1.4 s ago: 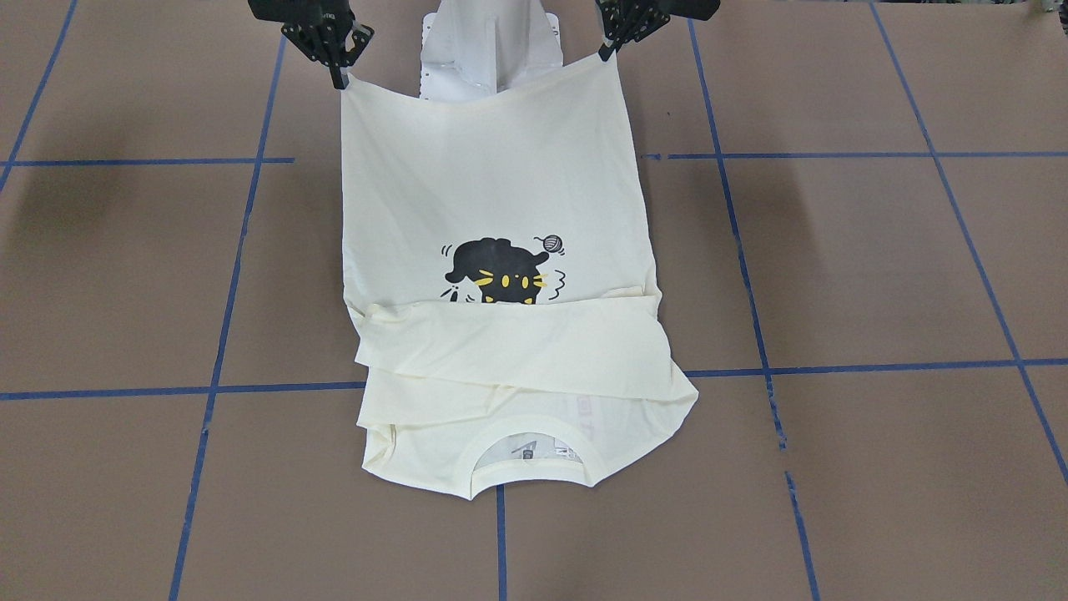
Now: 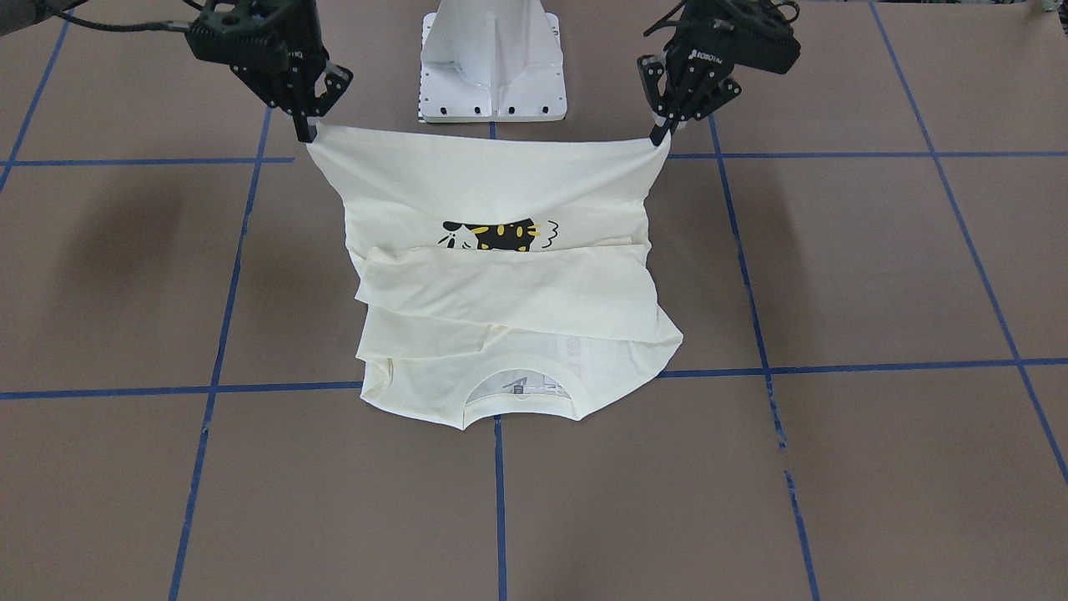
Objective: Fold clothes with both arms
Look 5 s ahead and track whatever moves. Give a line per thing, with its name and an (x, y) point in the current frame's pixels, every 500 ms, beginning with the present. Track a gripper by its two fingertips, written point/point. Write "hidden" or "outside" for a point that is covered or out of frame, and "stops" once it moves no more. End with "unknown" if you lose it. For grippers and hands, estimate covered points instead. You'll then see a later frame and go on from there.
cream T-shirt: (506, 272) (509, 289) (513, 305) (517, 322) (517, 324) (517, 324) (517, 324) (517, 324) (538, 331) (572, 343) (605, 355)
robot's left gripper: (672, 210)/(670, 210) (689, 313)/(687, 313) (696, 367)/(694, 368) (692, 371)/(691, 371) (694, 359)/(664, 360) (687, 284)/(631, 277) (670, 246)/(629, 240) (665, 241)/(635, 236) (644, 231)/(643, 230) (702, 249)/(701, 248) (784, 389)/(782, 389)
robot's right gripper: (315, 226)/(314, 226) (355, 331)/(354, 331) (356, 373)/(355, 373) (342, 386)/(340, 386) (359, 390)/(325, 383) (374, 363)/(307, 355) (371, 356)/(304, 349) stops

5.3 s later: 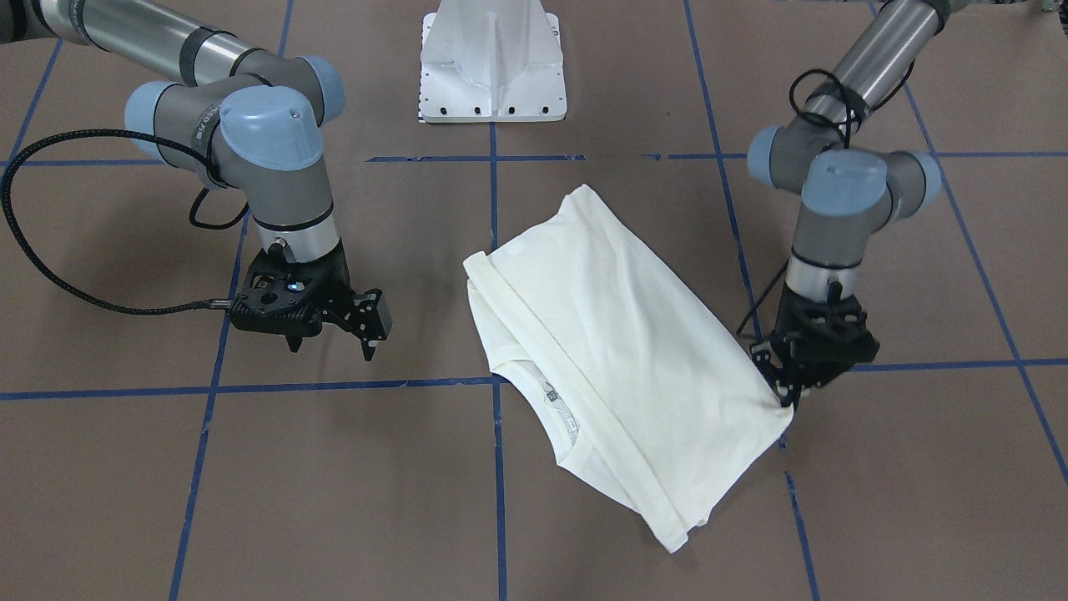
cream T-shirt: (622, 361) (632, 383) (641, 406) (646, 419) (646, 419) (646, 419) (646, 419) (607, 400) (555, 375) (537, 367) (531, 366)
robot's left gripper: (784, 473)/(782, 473) (778, 527)/(767, 526) (789, 462)/(727, 445) (829, 460)/(759, 438) (856, 464)/(785, 442) (858, 464)/(786, 442) (858, 464)/(787, 442) (858, 463)/(786, 441) (856, 463)/(785, 441) (854, 462)/(783, 440) (856, 388)/(792, 363)
robot's right gripper: (367, 350)/(300, 343) (372, 340)/(306, 333) (452, 345)/(391, 332) (501, 351)/(455, 339) (530, 352)/(505, 346) (530, 347)/(509, 342) (523, 345)/(519, 344) (516, 340)/(514, 340) (434, 309)/(433, 309) (413, 284)/(404, 283) (436, 236)/(388, 236)

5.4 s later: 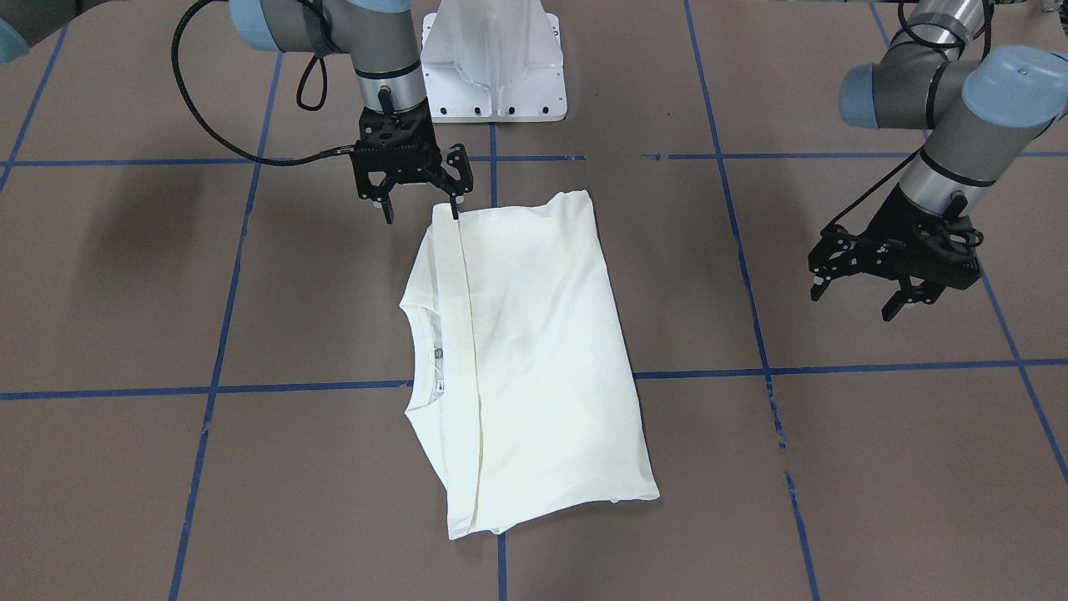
robot's right gripper: (452, 218)/(393, 222) (466, 207)/(412, 217) (463, 211)/(429, 224) (462, 207)/(435, 218) (457, 212)/(440, 219) (452, 215)/(451, 215) (432, 213)/(430, 214) (405, 215)/(402, 215) (425, 210)/(378, 216) (429, 225)/(375, 233) (427, 236)/(373, 245)

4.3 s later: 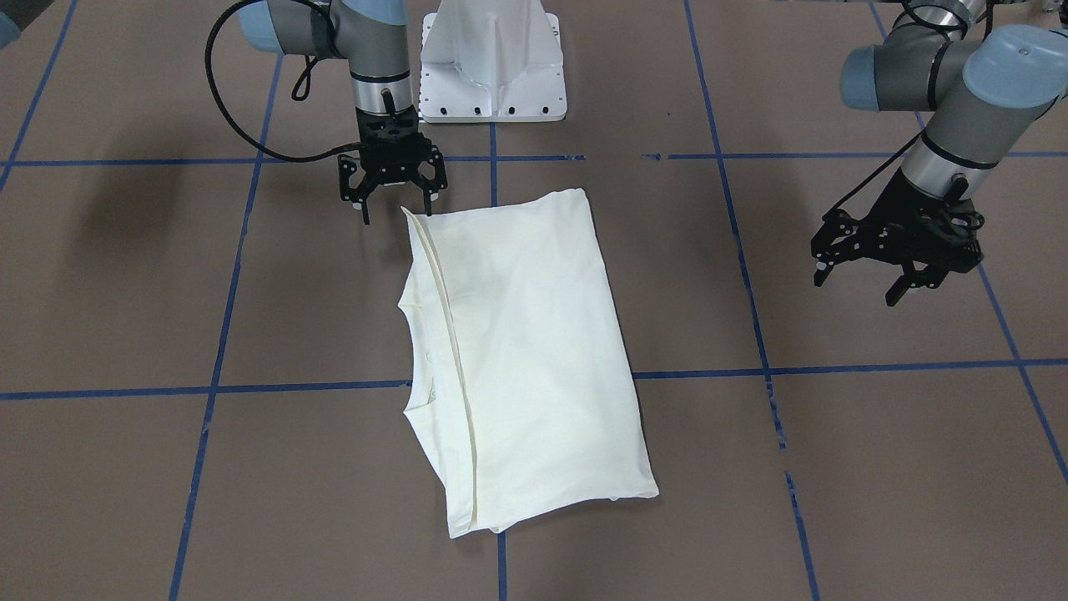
robot's left gripper: (885, 302)/(819, 283) (884, 303)/(818, 284) (882, 303)/(816, 284) (881, 302)/(815, 283) (873, 298)/(807, 278) (774, 249)/(715, 237) (675, 202)/(633, 202) (616, 206)/(594, 211) (598, 200)/(576, 205) (584, 202)/(561, 208) (582, 204)/(559, 209)
robot's right gripper: (425, 216)/(369, 224) (432, 230)/(378, 239) (418, 246)/(364, 255) (383, 268)/(326, 277) (386, 279)/(326, 288) (402, 266)/(345, 277) (365, 244)/(315, 254) stops

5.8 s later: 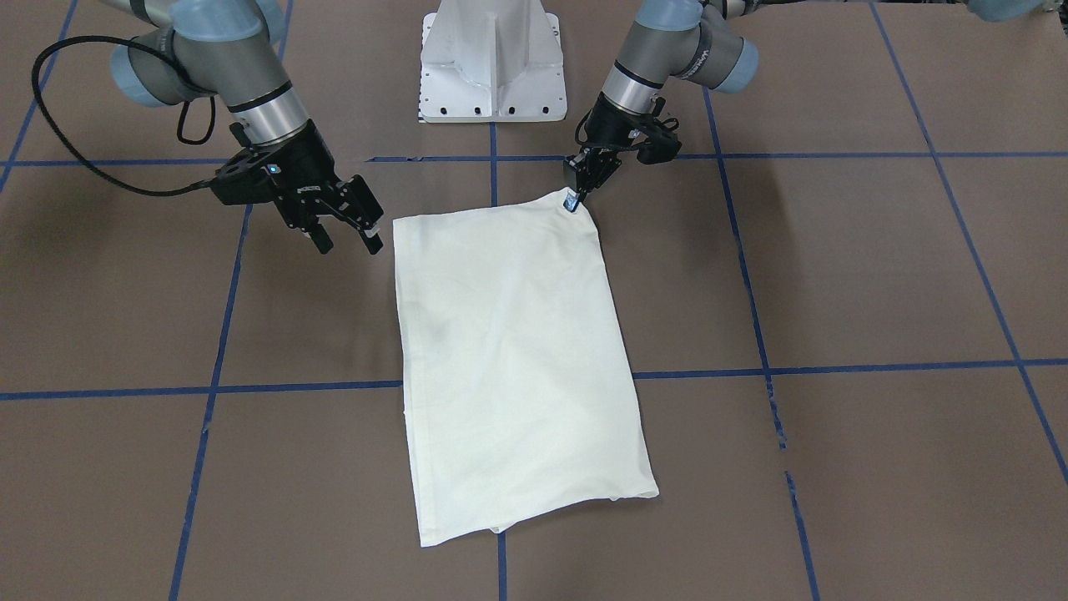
cream T-shirt: (516, 366) (516, 366) (516, 366) (516, 366) (516, 366) (516, 366) (516, 366) (516, 366) (507, 345) (496, 320) (478, 290)
robot's left gripper: (570, 209)/(569, 210) (569, 209)/(568, 209) (570, 210)/(568, 210) (570, 210)/(569, 210) (570, 210)/(569, 210) (570, 210)/(569, 210) (570, 210)/(569, 211) (570, 210)/(569, 210) (567, 202)/(566, 202) (563, 140)/(561, 140) (569, 91)/(568, 91)
robot's right gripper: (380, 252)/(334, 250) (431, 240)/(391, 227) (441, 239)/(410, 223) (441, 243)/(407, 223) (444, 248)/(411, 228) (447, 246)/(415, 227) (446, 246)/(421, 231) (444, 242)/(435, 236) (446, 227)/(443, 225) (429, 134)/(426, 132) (404, 79)/(401, 77)

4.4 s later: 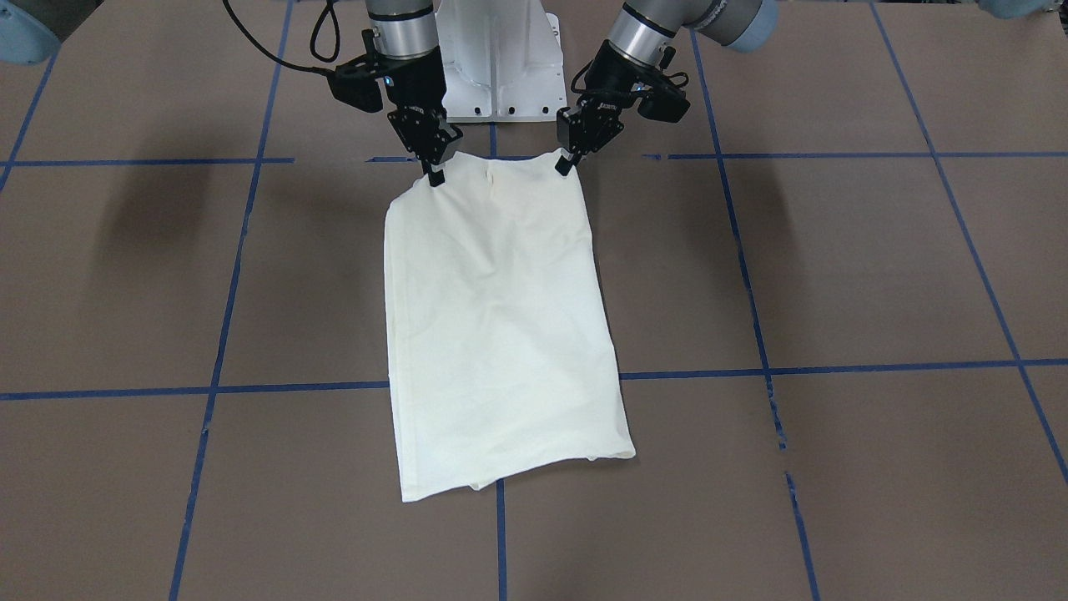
cream T-shirt: (499, 326) (481, 296) (464, 265) (453, 259) (450, 274) (449, 277) (447, 279) (447, 279) (447, 279) (451, 280) (455, 282)
robot's left gripper: (562, 156)/(561, 156) (571, 89)/(569, 89) (553, 136)/(552, 136) (553, 200)/(551, 200) (555, 260)/(553, 260) (548, 286)/(546, 286) (548, 293)/(545, 294) (563, 282)/(523, 284) (616, 277)/(552, 269) (624, 277)/(560, 268) (626, 274)/(561, 266)
robot's right gripper: (433, 159)/(431, 157) (406, 75)/(403, 74) (394, 125)/(392, 123) (394, 210)/(392, 208) (377, 252)/(374, 250) (382, 275)/(379, 273) (380, 291)/(377, 289) (394, 293)/(365, 279) (436, 256)/(380, 244) (449, 262)/(392, 256) (424, 298)/(366, 290)

